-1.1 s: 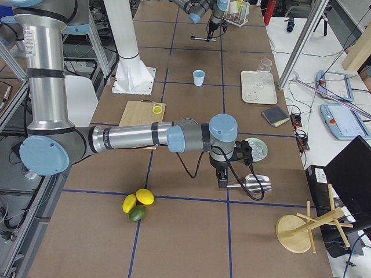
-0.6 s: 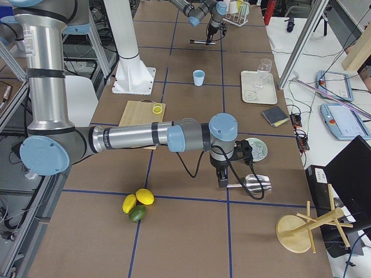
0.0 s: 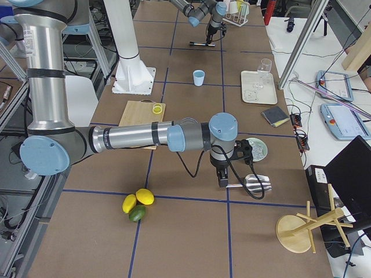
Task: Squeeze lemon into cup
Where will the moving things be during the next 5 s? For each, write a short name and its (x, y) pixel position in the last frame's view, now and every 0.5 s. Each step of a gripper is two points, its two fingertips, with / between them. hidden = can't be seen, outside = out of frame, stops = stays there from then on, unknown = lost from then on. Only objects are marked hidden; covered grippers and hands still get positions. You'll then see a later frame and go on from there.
robot's left gripper: (206, 42)/(206, 45) (209, 37)/(208, 45) (222, 19)/(222, 26) outside/(226, 4) outside outside outside outside stops
robot's right gripper: (218, 163)/(221, 183) (218, 163)/(221, 183) (217, 164)/(220, 184) (215, 166)/(218, 187) (214, 168)/(217, 188) (214, 167)/(217, 187) (214, 168)/(216, 188) (211, 170)/(213, 190) (209, 172)/(210, 192) (207, 173)/(209, 194) (207, 174)/(208, 194)

